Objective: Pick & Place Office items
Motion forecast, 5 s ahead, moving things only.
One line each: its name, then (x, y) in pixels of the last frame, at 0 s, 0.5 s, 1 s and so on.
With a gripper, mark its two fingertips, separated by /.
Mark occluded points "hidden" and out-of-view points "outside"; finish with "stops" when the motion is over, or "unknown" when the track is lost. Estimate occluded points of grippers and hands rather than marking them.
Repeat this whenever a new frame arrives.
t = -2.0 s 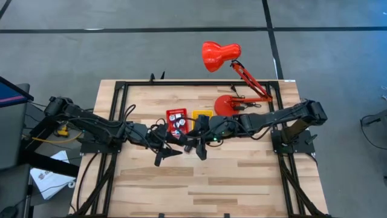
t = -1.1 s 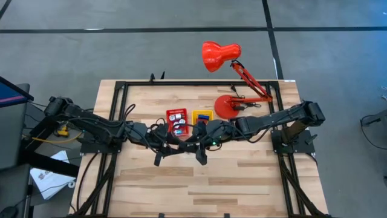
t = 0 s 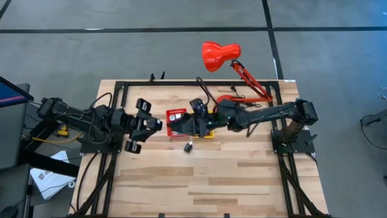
black charger with white label: (155, 124) (159, 123) (159, 124) (159, 127) (159, 131) (158, 134) (160, 134) (160, 132) (160, 131) (160, 130) (161, 127)
robot's left gripper: (159, 121)/(157, 129) (166, 121)/(164, 130) (166, 121)/(165, 130) (166, 123)/(163, 132) (167, 122)/(164, 135) (167, 124)/(160, 142) (164, 124)/(161, 139) (164, 125)/(162, 138) (163, 128)/(162, 135) (163, 128)/(162, 135) (163, 124)/(162, 131)
robot's right gripper: (171, 128)/(167, 125) (165, 127)/(158, 126) (164, 127)/(158, 126) (163, 128)/(159, 127) (165, 128)/(161, 127) (161, 135)/(160, 134) (161, 136)/(162, 137) (161, 133)/(162, 134) (161, 132)/(163, 133) (160, 132)/(161, 131) (168, 145)/(171, 137)

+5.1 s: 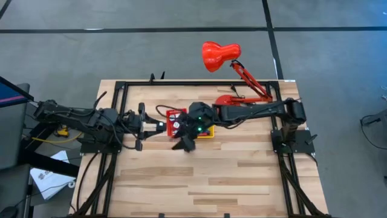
black charger with white label: (161, 127) (171, 118) hidden hidden hidden hidden hidden hidden hidden hidden hidden
robot's left gripper: (163, 123)/(163, 130) (169, 115)/(170, 121) (171, 118)/(173, 123) (172, 122)/(173, 127) (170, 124)/(171, 130) (172, 127)/(173, 132) stops
robot's right gripper: (172, 148)/(173, 138) (189, 147)/(192, 133) (208, 135)/(211, 122) (205, 137)/(209, 125) (200, 141)/(204, 128) stops

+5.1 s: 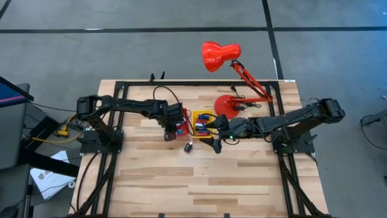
robot's left gripper: (172, 126)/(173, 131) (173, 123)/(174, 128) (173, 125)/(173, 130) (174, 124)/(175, 130) (173, 124)/(175, 133) (173, 122)/(175, 132) (175, 118)/(178, 128) (170, 126)/(172, 136) (169, 131)/(171, 142) stops
robot's right gripper: (200, 139)/(204, 127) (199, 140)/(204, 127) (200, 139)/(204, 127) (200, 140)/(204, 127) (200, 140)/(204, 127) (200, 140)/(204, 127) (190, 146)/(195, 135) (184, 159)/(187, 145) (185, 156)/(189, 144) (185, 154)/(188, 145) (189, 163)/(187, 155)

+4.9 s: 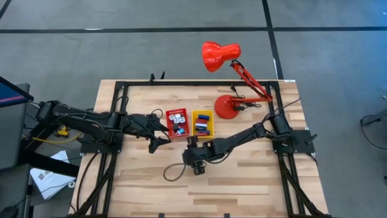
black plug adapter: hidden hidden hidden (187, 156) (187, 156) (180, 157) (176, 145) stops
robot's left gripper: (170, 131)/(171, 141) (170, 131)/(171, 141) (170, 130)/(172, 141) (171, 130)/(172, 141) (171, 130)/(172, 141) (170, 130)/(171, 141) (170, 130)/(171, 141) (171, 132)/(170, 144) (171, 142)/(169, 154) (178, 144)/(177, 154) (177, 142)/(177, 151)
robot's right gripper: (189, 161)/(187, 153) (189, 162)/(187, 154) (181, 161)/(186, 155) (179, 163)/(186, 156) (183, 159)/(192, 155) (180, 162)/(188, 156) (180, 162)/(185, 155) (184, 168)/(187, 163) (201, 169)/(202, 166) (210, 161)/(210, 160) (209, 161)/(210, 160)

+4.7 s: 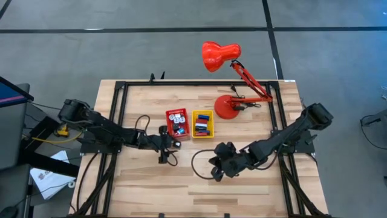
black plug adapter: (176, 145) (176, 145) (177, 146) (177, 146) (180, 147) (175, 135) (176, 143) (177, 146) (177, 149) stops
robot's left gripper: (177, 141)/(178, 151) (176, 141)/(177, 150) (176, 141)/(177, 149) (177, 143)/(178, 150) (180, 146)/(180, 151) (174, 132)/(174, 138) (176, 143)/(176, 147) (178, 145)/(177, 149) stops
robot's right gripper: (209, 161)/(210, 160) (209, 161)/(210, 160) (209, 160)/(210, 159) (209, 160)/(209, 159) (208, 160)/(208, 159) (187, 145)/(187, 144) (183, 131)/(184, 130) (177, 142)/(177, 141) (178, 146)/(178, 146) (179, 150)/(179, 149) (180, 153)/(180, 152)

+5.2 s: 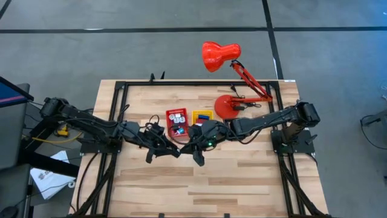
black plug adapter: (176, 153) (178, 135) (178, 121) (179, 121) hidden hidden hidden hidden hidden hidden hidden
robot's left gripper: (178, 145)/(176, 150) (178, 140)/(178, 144) (176, 117)/(177, 121) (178, 117)/(180, 121) (182, 120)/(184, 125) stops
robot's right gripper: (181, 155)/(181, 154) (190, 139)/(190, 138) (211, 120)/(212, 119) (210, 113)/(210, 112) (208, 116)/(208, 115) stops

